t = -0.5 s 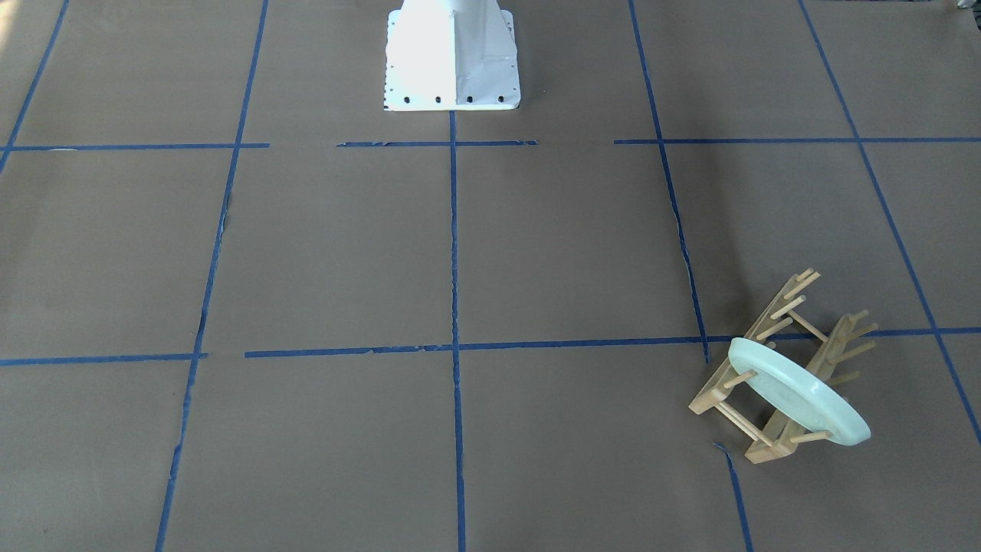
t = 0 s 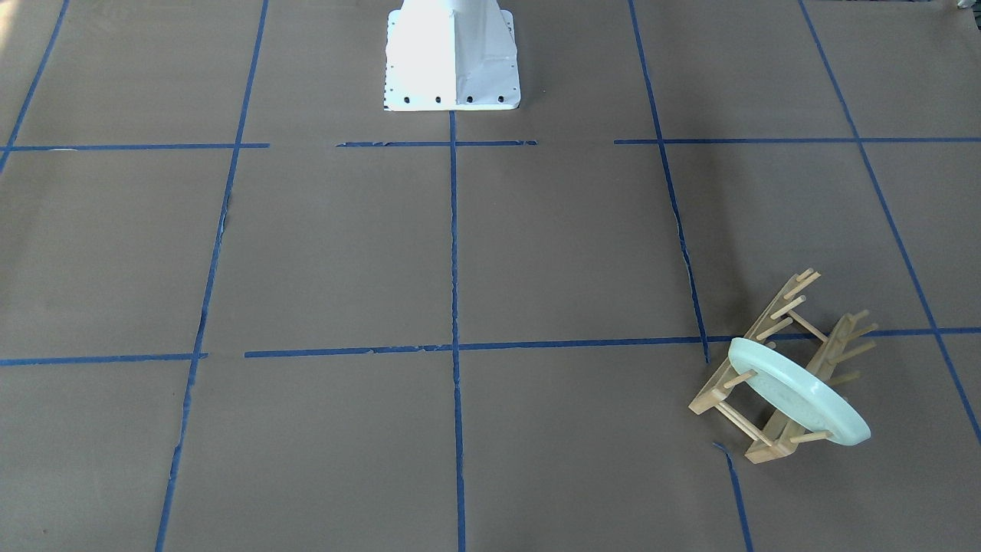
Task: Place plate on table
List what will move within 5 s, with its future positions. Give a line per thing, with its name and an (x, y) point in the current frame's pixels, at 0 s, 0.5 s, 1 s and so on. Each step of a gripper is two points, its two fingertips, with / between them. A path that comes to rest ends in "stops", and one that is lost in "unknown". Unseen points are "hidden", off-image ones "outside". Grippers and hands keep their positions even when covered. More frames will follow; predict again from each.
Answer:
pale mint round plate: (799, 393) (799, 393) (799, 393) (799, 393) (799, 393) (799, 393) (799, 393) (799, 392) (804, 385) (809, 378) (781, 354)
black robot gripper: outside outside outside outside (944, 374)/(927, 356) (907, 386)/(893, 369) (866, 400)/(855, 384) (832, 410)/(825, 396) (843, 402)/(835, 389) (854, 394)/(846, 383) (815, 370)/(807, 362)

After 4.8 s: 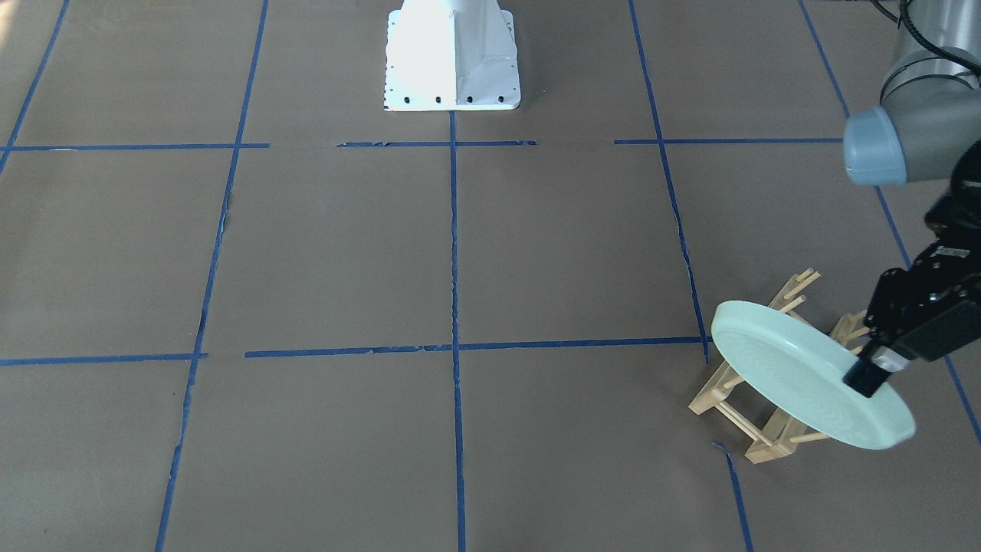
pale mint round plate: (812, 374) (735, 325) (658, 277) (598, 241) (587, 242) stops
black robot gripper: (860, 389)/(852, 379) (751, 342)/(743, 338) (643, 294)/(634, 298) (560, 258)/(551, 267) (566, 257)/(557, 265) (645, 274)/(636, 272) (705, 287)/(696, 278) outside outside outside outside

